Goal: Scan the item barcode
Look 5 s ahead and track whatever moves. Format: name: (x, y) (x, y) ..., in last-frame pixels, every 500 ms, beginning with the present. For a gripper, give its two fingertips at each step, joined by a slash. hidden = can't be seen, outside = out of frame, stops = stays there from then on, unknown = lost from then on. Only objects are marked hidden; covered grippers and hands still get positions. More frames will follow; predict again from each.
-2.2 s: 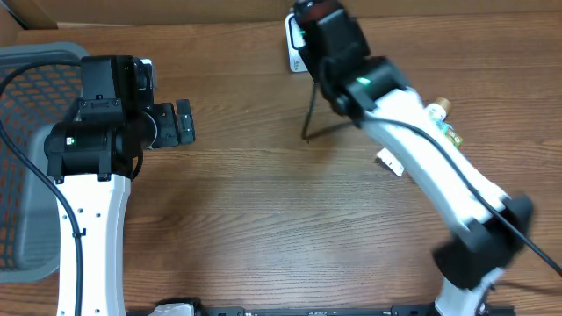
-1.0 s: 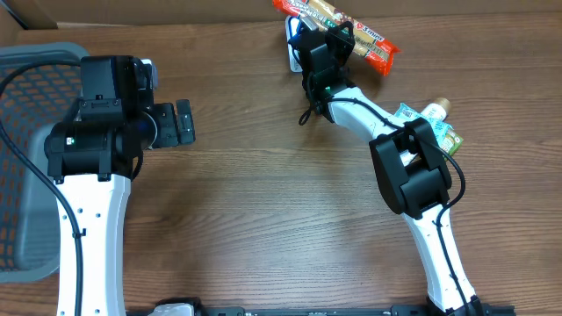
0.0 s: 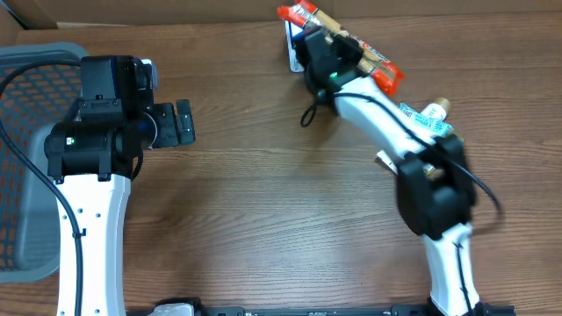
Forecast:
spaghetti packet with orange-red ends: (341, 47) (387, 102) (432, 158) (446, 176) stops
robot's right gripper: (356, 50)/(358, 46) (436, 95)/(442, 96) (444, 160)/(447, 164) (436, 163)/(455, 179) (420, 136)/(456, 154) (421, 122)/(470, 136) (425, 125)/(474, 137) (424, 124)/(472, 137) (430, 115)/(482, 119) (423, 132)/(472, 121) (416, 173)/(463, 154)

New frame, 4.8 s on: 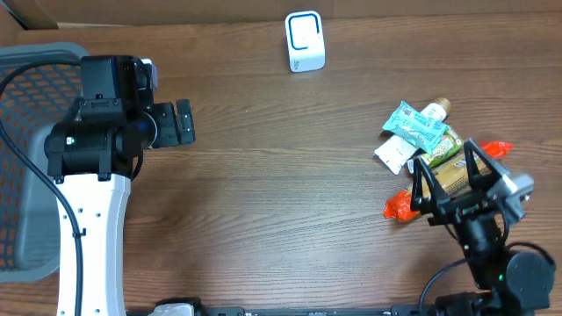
robot's left gripper: (135, 125)/(187, 118) (135, 125)/(187, 118) (135, 125)/(187, 118) (135, 125)/(187, 118) (135, 125)/(187, 118) (136, 129)/(188, 122) (131, 132)/(185, 124) (134, 159)/(186, 150) (160, 167)/(205, 163) (172, 179)/(213, 175) (175, 189)/(217, 186)
robot's right gripper: (418, 158)/(465, 142) (409, 179)/(453, 161) (401, 184)/(443, 166) (389, 189)/(428, 177) stops

